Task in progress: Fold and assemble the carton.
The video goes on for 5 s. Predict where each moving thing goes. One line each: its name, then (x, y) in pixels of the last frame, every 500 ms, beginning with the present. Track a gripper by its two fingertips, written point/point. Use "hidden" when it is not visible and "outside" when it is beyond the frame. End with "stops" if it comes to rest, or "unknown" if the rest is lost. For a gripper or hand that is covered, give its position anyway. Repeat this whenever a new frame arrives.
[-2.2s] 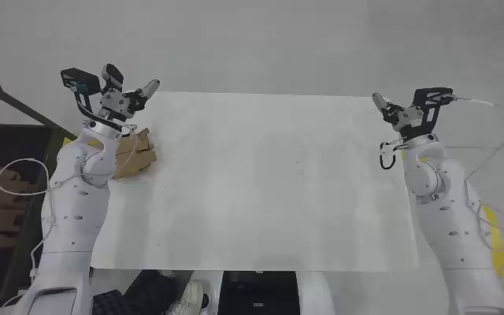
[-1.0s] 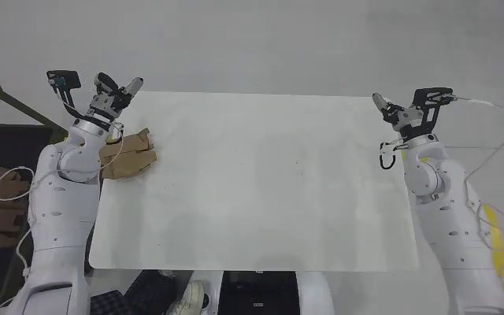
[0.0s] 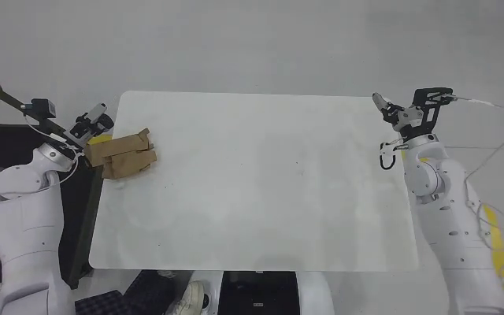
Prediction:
brown cardboard carton: (123, 154) (123, 154) (123, 154) (123, 154) (123, 154) (122, 150) (124, 139) (149, 135) (180, 142) (206, 151) (232, 160)
robot's left gripper: (107, 116)/(103, 105) (107, 121)/(101, 106) (70, 138)/(54, 118) (72, 156)/(65, 134) (88, 160)/(87, 137) (95, 149)/(95, 146) (80, 121)/(79, 121) (116, 109)/(116, 108) (171, 110)/(171, 110) (204, 116)/(204, 116) (222, 123)/(222, 122)

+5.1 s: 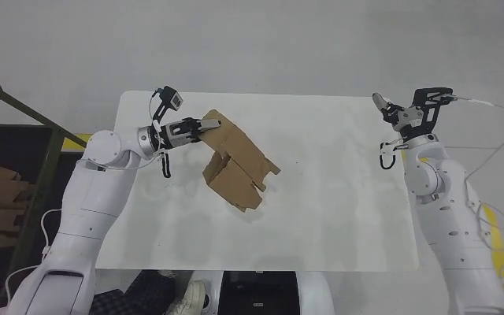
brown cardboard carton: (237, 162) (237, 162) (237, 163) (239, 170) (243, 177) (248, 182) (250, 187) (250, 190) (258, 174) (268, 153) (274, 138)
robot's left gripper: (222, 123)/(221, 122) (222, 123)/(221, 122) (222, 123)/(221, 123) (227, 131)/(227, 131) (240, 137)/(240, 137) (250, 142)/(250, 141) (255, 146)/(255, 146) (254, 147)/(254, 146) (253, 149)/(251, 143) (237, 139)/(221, 122) (247, 145)/(242, 133)
robot's right gripper: (372, 95)/(419, 91) (369, 97)/(415, 92) (326, 145)/(345, 123) (311, 162)/(314, 149) (305, 164)/(304, 158) (288, 183)/(282, 180) (277, 191)/(267, 188) (264, 196)/(263, 195) (264, 197)/(264, 197) (286, 161)/(286, 161) (279, 148)/(279, 148)

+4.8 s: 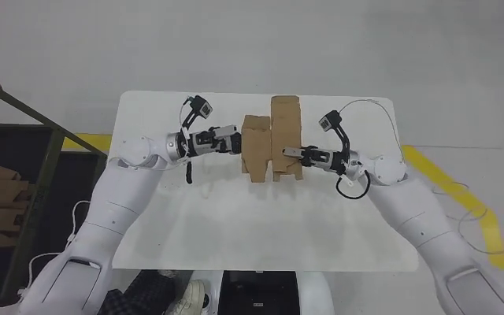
brown cardboard carton: (274, 140) (275, 136) (275, 132) (273, 134) (265, 157) (259, 185) (254, 196) (252, 195) (252, 188) (267, 163) (280, 158)
robot's left gripper: (244, 143)/(235, 129) (247, 147)/(246, 136) (259, 148)/(260, 143) (258, 141)/(258, 141) (243, 163)/(243, 163) (241, 187)/(241, 187) (234, 194)/(234, 194) (232, 196)/(232, 196) (230, 189)/(232, 190) (222, 151)/(210, 147) (233, 149)/(221, 140)
robot's right gripper: (283, 151)/(283, 151) (280, 146)/(279, 147) (281, 143)/(281, 144) (284, 137)/(283, 141) (309, 139)/(298, 147) (298, 166)/(293, 166) (288, 183)/(286, 181) (274, 196)/(275, 194) (274, 194)/(274, 194) (292, 168)/(291, 168) (300, 172)/(300, 172)

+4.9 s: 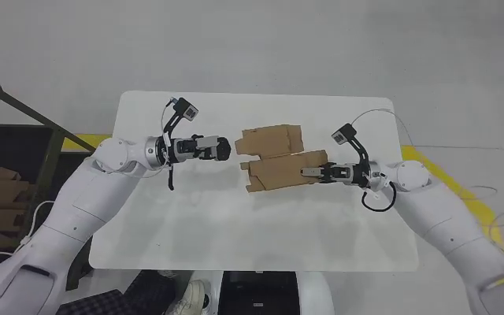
brown cardboard carton: (280, 157) (278, 159) (275, 161) (272, 162) (271, 162) (270, 162) (271, 161) (272, 160) (268, 166) (264, 172) (260, 176)
robot's left gripper: (231, 148)/(218, 140) (237, 151)/(229, 141) (238, 152)/(228, 143) (240, 149)/(233, 141) (242, 149)/(240, 144) (247, 149)/(248, 147) (247, 144)/(248, 143) (249, 143)/(249, 143) (247, 150)/(247, 150) (249, 155)/(249, 154) (252, 162)/(252, 161)
robot's right gripper: (301, 171)/(300, 171) (294, 172)/(294, 172) (293, 173)/(293, 173) (290, 177)/(290, 177) (289, 177)/(289, 177) (288, 176)/(288, 176) (288, 176)/(288, 176) (289, 174)/(290, 174) (316, 157)/(316, 155) (305, 179)/(292, 171) (291, 176)/(279, 171)

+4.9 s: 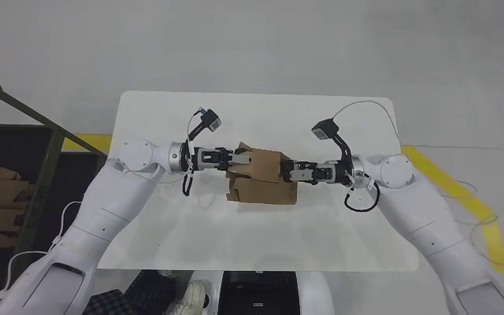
brown cardboard carton: (261, 176) (257, 176) (253, 177) (259, 177) (261, 176) (261, 170) (266, 169) (275, 162) (279, 156) (280, 147) (273, 150)
robot's left gripper: (252, 160)/(252, 160) (252, 160)/(252, 160) (250, 161)/(249, 161) (248, 159)/(248, 159) (248, 161)/(248, 161) (247, 156)/(247, 156) (246, 157)/(246, 157) (238, 152)/(234, 147) (229, 158)/(223, 152) (236, 178)/(226, 174) (251, 176)/(250, 173)
robot's right gripper: (293, 176)/(280, 171) (285, 170)/(272, 173) (283, 163)/(271, 168) (286, 156)/(271, 166) (280, 161)/(268, 169) (272, 161)/(266, 165) (265, 162)/(265, 162) (274, 155)/(274, 155) (278, 149)/(277, 149) (282, 138)/(282, 138) (271, 145)/(271, 146)

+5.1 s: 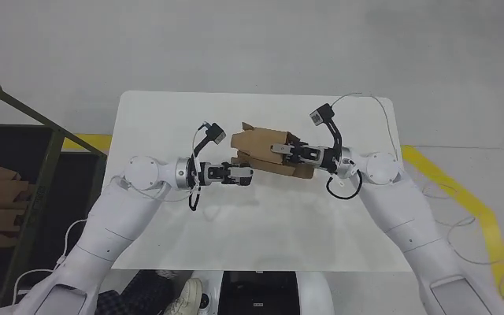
brown cardboard carton: (271, 151) (268, 147) (278, 150) (276, 161) (275, 163) (272, 167) (268, 171) (270, 171) (270, 175) (268, 179) (271, 167)
robot's left gripper: (252, 174)/(252, 172) (252, 165)/(250, 164) (238, 166)/(228, 161) (233, 162)/(222, 156) (238, 163)/(225, 156) (243, 168)/(225, 164) (255, 170)/(246, 166) (251, 165)/(239, 160) (242, 162)/(230, 155) stops
robot's right gripper: (271, 147)/(271, 147) (268, 153)/(268, 153) (279, 146)/(278, 146) (277, 158)/(276, 158) (275, 160)/(275, 160) (268, 166)/(268, 166) (262, 171)/(262, 171) (272, 163)/(272, 163) (270, 175)/(269, 175) (260, 189)/(260, 189) (271, 164)/(271, 164)

